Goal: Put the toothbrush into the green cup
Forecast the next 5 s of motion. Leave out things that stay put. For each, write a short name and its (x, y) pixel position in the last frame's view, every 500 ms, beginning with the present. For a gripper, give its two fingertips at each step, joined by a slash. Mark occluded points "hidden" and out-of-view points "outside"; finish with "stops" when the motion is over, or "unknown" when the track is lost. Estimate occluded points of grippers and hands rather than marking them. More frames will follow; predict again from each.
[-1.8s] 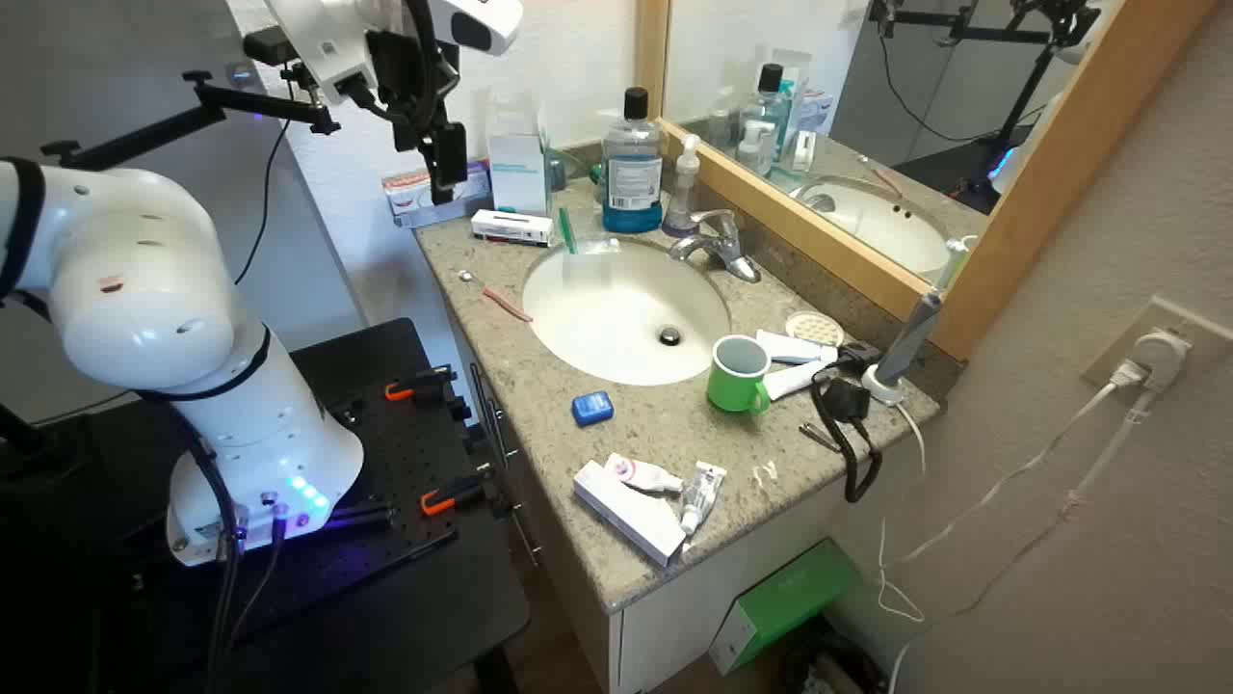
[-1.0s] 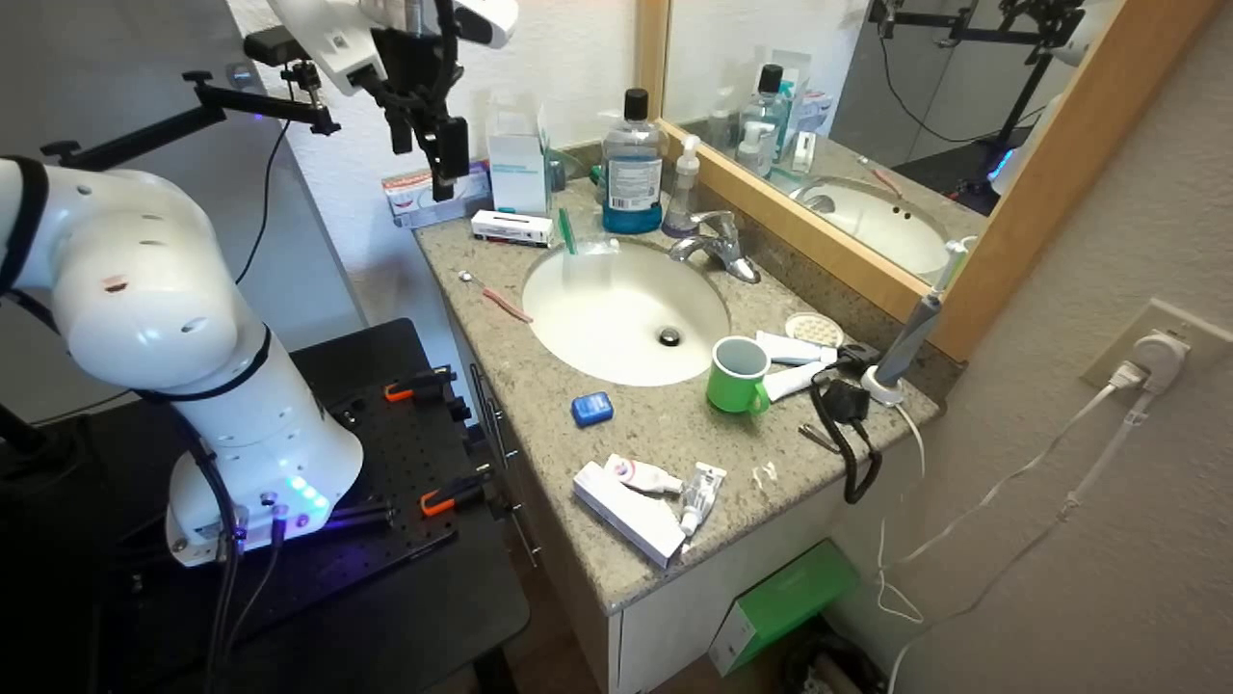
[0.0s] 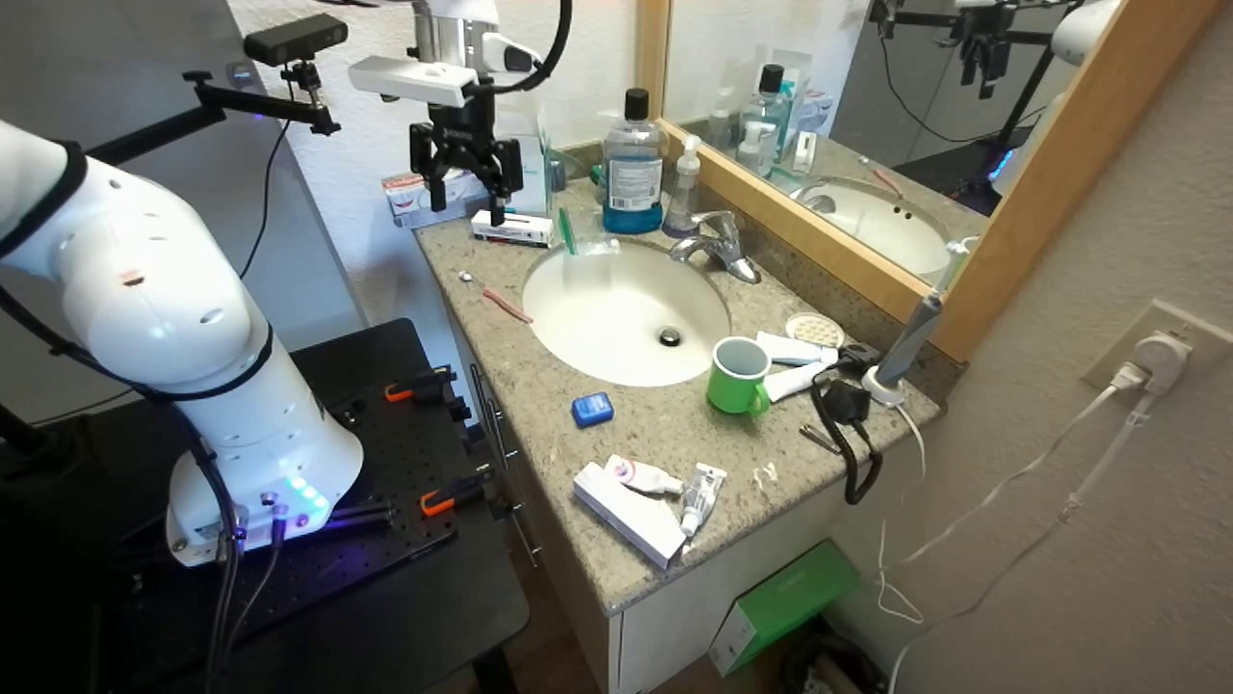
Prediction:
gripper: (498, 224)/(443, 211) (500, 225)/(445, 213) (501, 236)/(439, 239) (506, 252)/(447, 262) (505, 266)/(451, 280) (504, 267)/(452, 281) (500, 269)/(456, 286) (493, 270)/(455, 288) (490, 280)/(453, 298) (498, 290)/(462, 307) (499, 291)/(481, 300)

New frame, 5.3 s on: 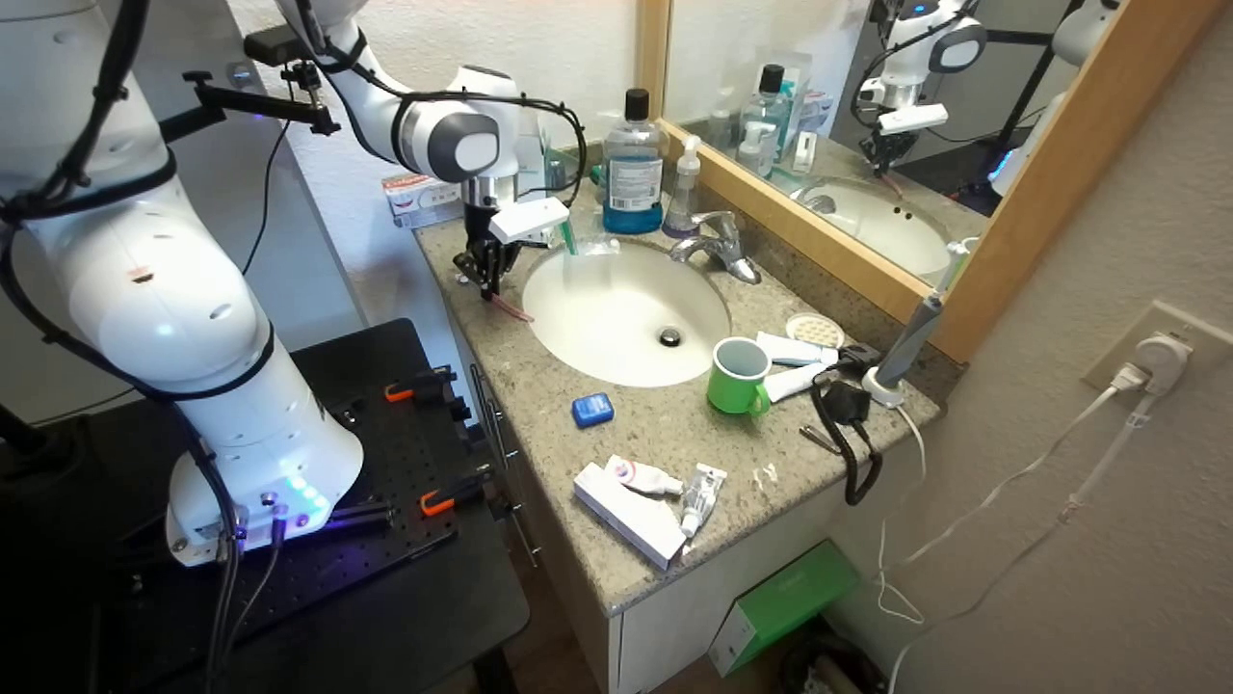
pink toothbrush: (499, 299) (493, 303) (487, 287) (504, 284) (521, 280) (539, 271) (564, 248) (583, 227) (588, 219) (588, 218) (631, 216)
gripper: (494, 295)/(488, 298) (490, 301)/(485, 303) (484, 288)/(479, 290) (497, 271)/(492, 272) (517, 269)/(511, 271) (531, 271)/(526, 274) (556, 243)/(551, 246) (574, 218)/(568, 221) (576, 213)/(571, 216) (579, 209)/(574, 213) (630, 209)/(624, 212)

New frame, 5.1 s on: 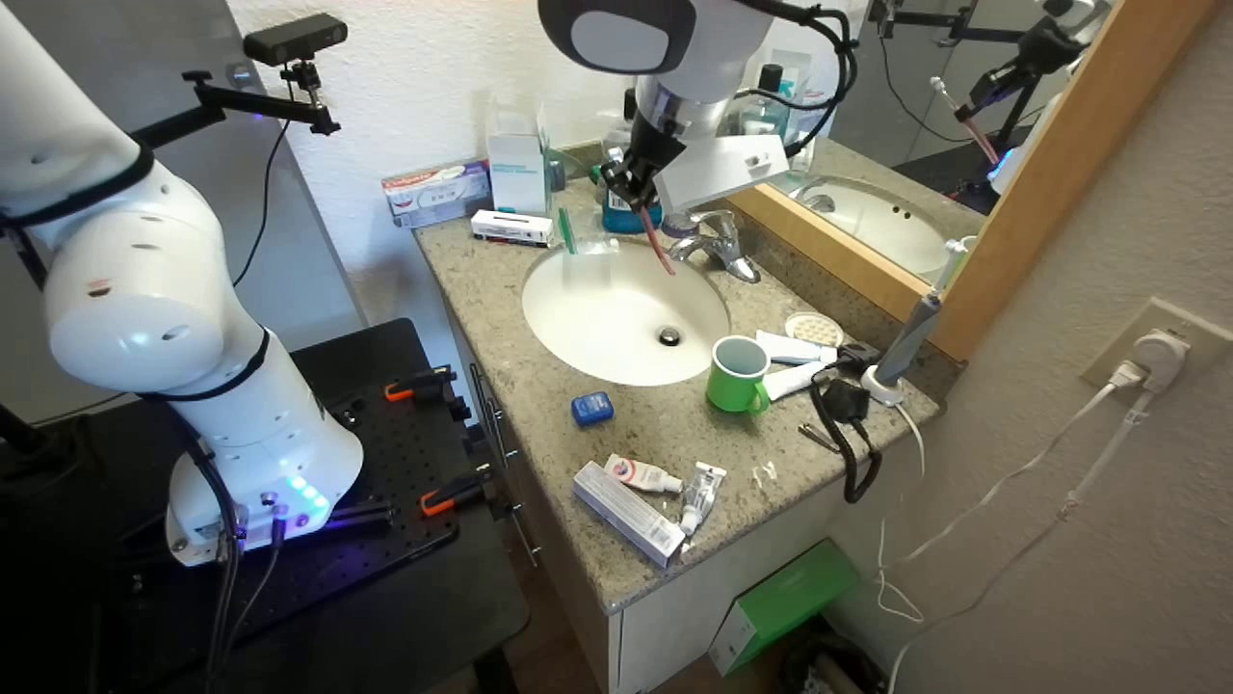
pink toothbrush: (644, 216) (662, 206) (678, 198) (677, 209) (691, 221) (697, 233) (711, 254) (724, 264) (736, 276) (733, 284) (722, 287)
gripper: (643, 207)/(636, 209) (678, 183)/(670, 185) (678, 185)/(671, 187) (677, 198)/(670, 200) (695, 206)/(688, 206) (702, 216)/(695, 216) (715, 247)/(709, 247) (727, 252)/(721, 252) (742, 268)/(736, 268) (738, 277)/(733, 277) (723, 277)/(718, 277)

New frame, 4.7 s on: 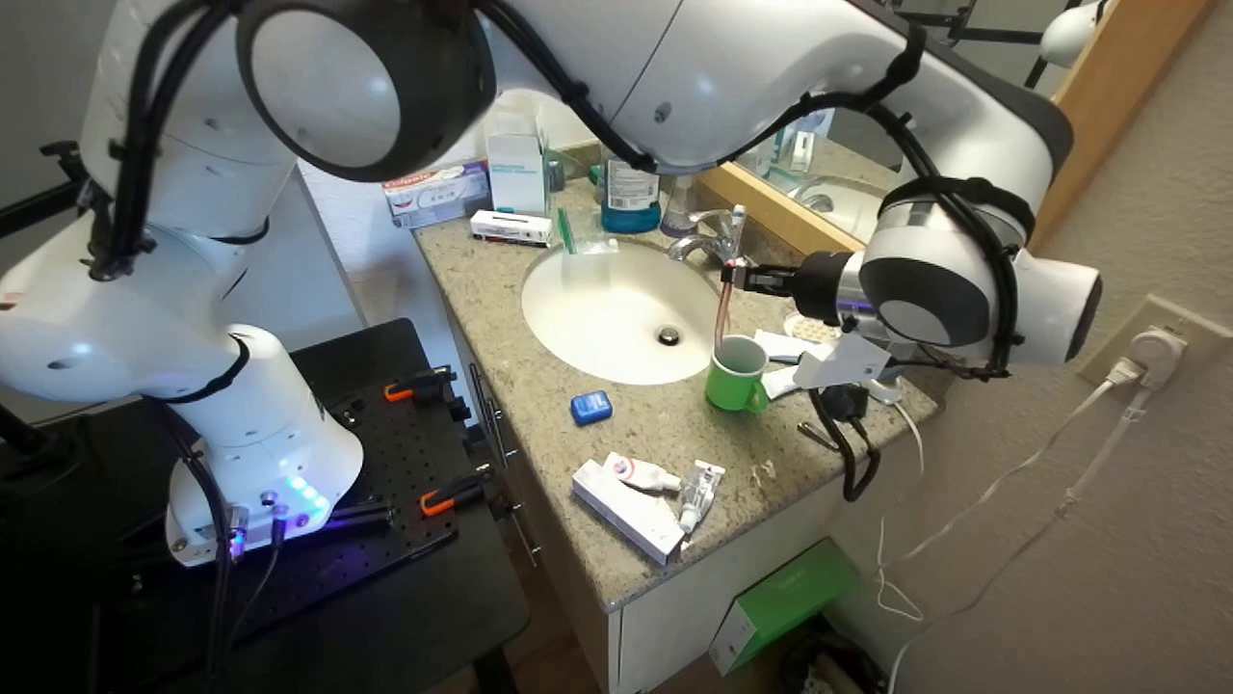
pink toothbrush: (728, 285) (721, 286) (735, 283) (744, 291) (753, 299) (749, 304) (744, 313) (740, 322) stops
gripper: (730, 277)/(725, 277) (722, 280)/(717, 280) (738, 273)/(733, 273) (743, 274)/(738, 274) (757, 288)/(752, 288) (755, 294)/(750, 294) (750, 304)/(745, 304) (744, 314)/(739, 314) (754, 318)/(737, 316) (795, 317)/(752, 313) (808, 282)/(761, 279)

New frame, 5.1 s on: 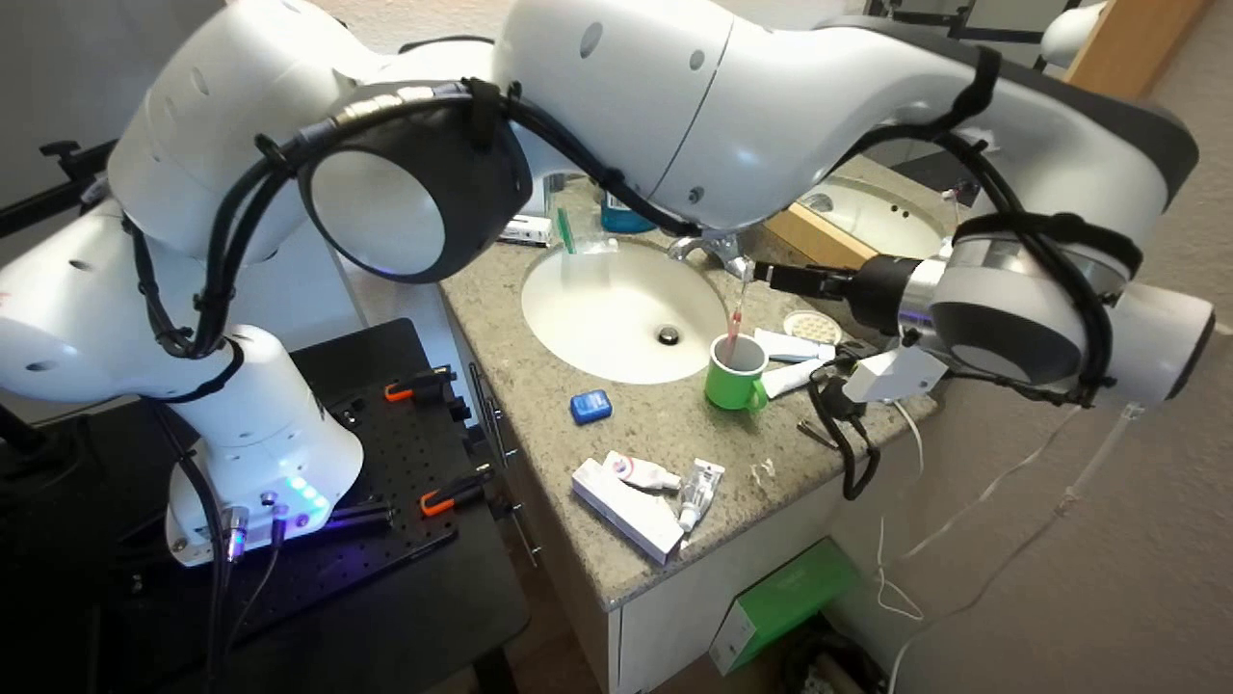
gripper: (806, 276)/(759, 274) (759, 241)/(714, 238) (697, 232)/(651, 226) (627, 252)/(586, 255) (590, 267)/(562, 281) (583, 263)/(559, 282) (581, 268)/(558, 287) (574, 300)/(564, 318) (567, 324)/(569, 342) (552, 318)/(558, 340) (512, 294)/(519, 320)

